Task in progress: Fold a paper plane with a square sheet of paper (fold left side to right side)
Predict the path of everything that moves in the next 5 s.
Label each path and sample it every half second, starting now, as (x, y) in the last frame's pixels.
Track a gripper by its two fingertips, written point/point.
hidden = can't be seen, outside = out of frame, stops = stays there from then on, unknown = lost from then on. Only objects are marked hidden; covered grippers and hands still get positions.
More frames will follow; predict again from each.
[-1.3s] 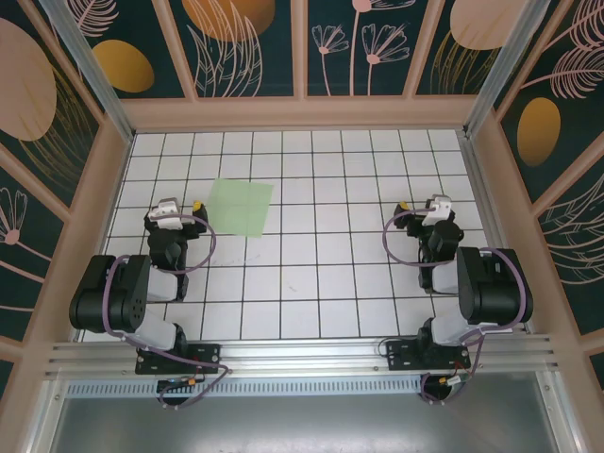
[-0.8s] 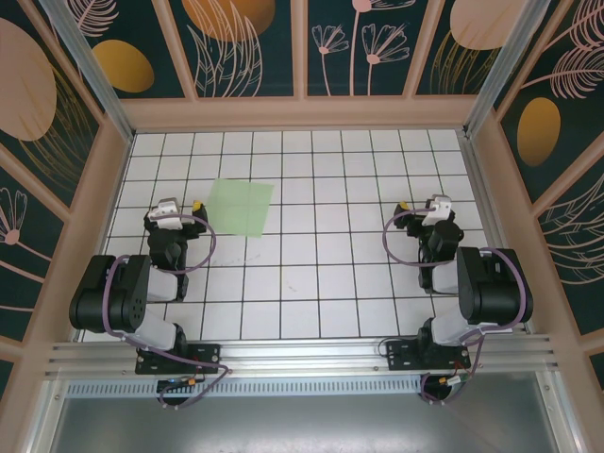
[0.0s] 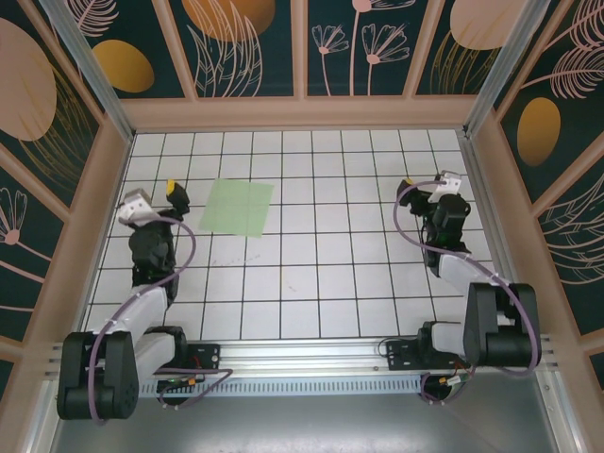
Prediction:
light green paper sheet: (237, 207) (237, 207) (237, 207) (237, 207) (259, 218) (278, 227) (281, 230) (284, 233) (285, 234) (285, 235) (293, 226)
robot's left gripper: (136, 195)/(169, 182) (183, 183)/(209, 170) (212, 196)/(236, 183) (218, 199)/(243, 187) (231, 205)/(255, 194) (264, 214)/(286, 203) (260, 220)/(284, 208) (260, 233)/(283, 222) (261, 232)/(283, 220) (262, 232)/(284, 220) (257, 222)/(280, 211)
robot's right gripper: (408, 180)/(439, 187) (386, 188)/(416, 195) (380, 197)/(409, 204) (380, 199)/(410, 206) (377, 201)/(407, 209) (368, 209)/(395, 216) (336, 211)/(362, 217) (308, 208)/(336, 212) (305, 212)/(329, 214) (292, 223)/(309, 224) (298, 221)/(301, 221)

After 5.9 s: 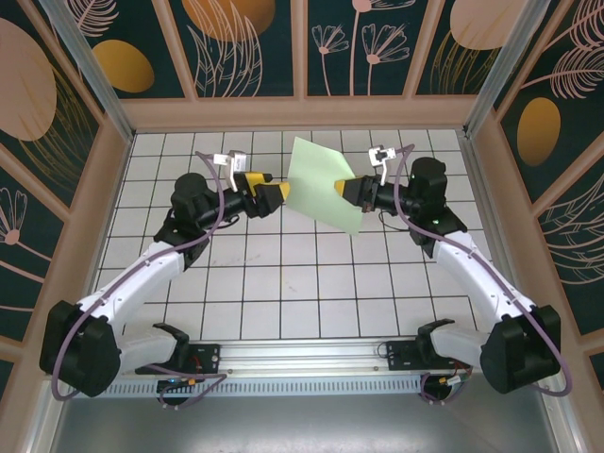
light green paper sheet: (323, 186) (321, 193) (320, 200) (311, 222) (309, 235) (308, 239) (306, 241) (310, 240) (316, 239) (321, 239) (324, 239)
robot's left gripper: (272, 177)/(287, 186) (285, 180)/(293, 190) (289, 190)/(289, 190) (286, 219)/(287, 218) (284, 228)/(286, 227) (280, 233)/(280, 233) (276, 236)/(277, 236) (281, 231)/(286, 228) (289, 231)/(295, 226) (294, 231)/(300, 226) (298, 229)/(305, 224)
robot's right gripper: (336, 185)/(337, 184) (334, 186)/(335, 186) (336, 187)/(345, 186) (347, 194)/(368, 198) (318, 223)/(338, 228) (315, 231)/(336, 236) (314, 234)/(334, 239) (310, 224)/(326, 233) (312, 231)/(328, 240) (316, 222)/(330, 233) (314, 229)/(329, 239)

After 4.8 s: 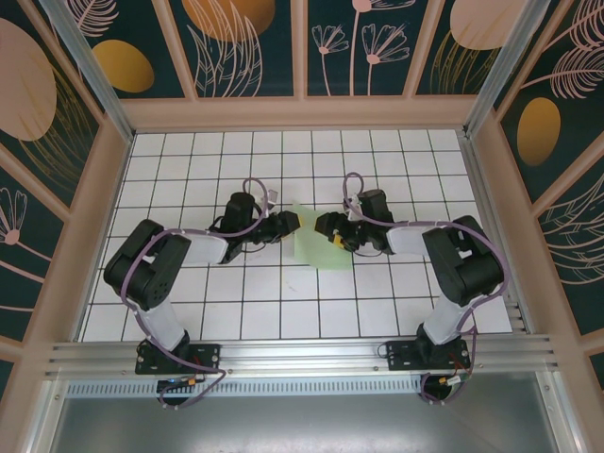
robot's left gripper: (297, 228)/(303, 223) (303, 229)/(309, 224) (306, 231)/(312, 227) (307, 231)/(313, 227) (309, 231)/(315, 227) (309, 231)/(315, 227) (309, 231)/(315, 227) (300, 226)/(310, 220) (311, 228)/(323, 222) (316, 230)/(328, 225) (317, 231)/(328, 227)
robot's right gripper: (314, 228)/(329, 238) (314, 227)/(328, 238) (317, 224)/(330, 235) (320, 219)/(331, 229) (312, 212)/(320, 220) (312, 215)/(314, 217) (315, 218)/(315, 219) (328, 221)/(329, 222) (340, 222)/(340, 222) (344, 221)/(345, 221) (345, 227)/(346, 228)

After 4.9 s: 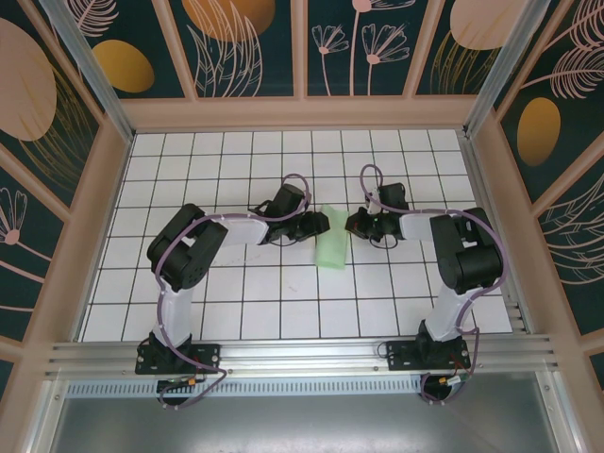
robot's right gripper: (345, 227)/(346, 228) (346, 227)/(346, 227) (349, 219)/(356, 223) (357, 213)/(364, 217) (357, 216)/(364, 220) (357, 218)/(364, 222) (357, 219)/(364, 223) (351, 221)/(357, 224) (346, 229)/(349, 231) stops

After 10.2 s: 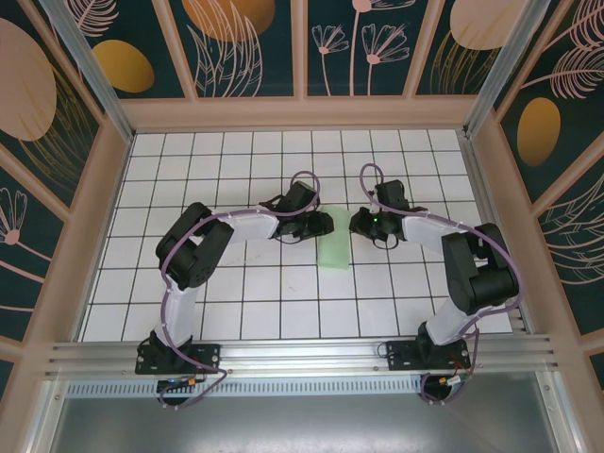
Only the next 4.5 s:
robot's right gripper: (352, 227)/(356, 228) (366, 216)/(371, 218) (374, 215)/(379, 218) (374, 217)/(379, 219) (353, 229)/(355, 230) (344, 234)/(346, 235) stops

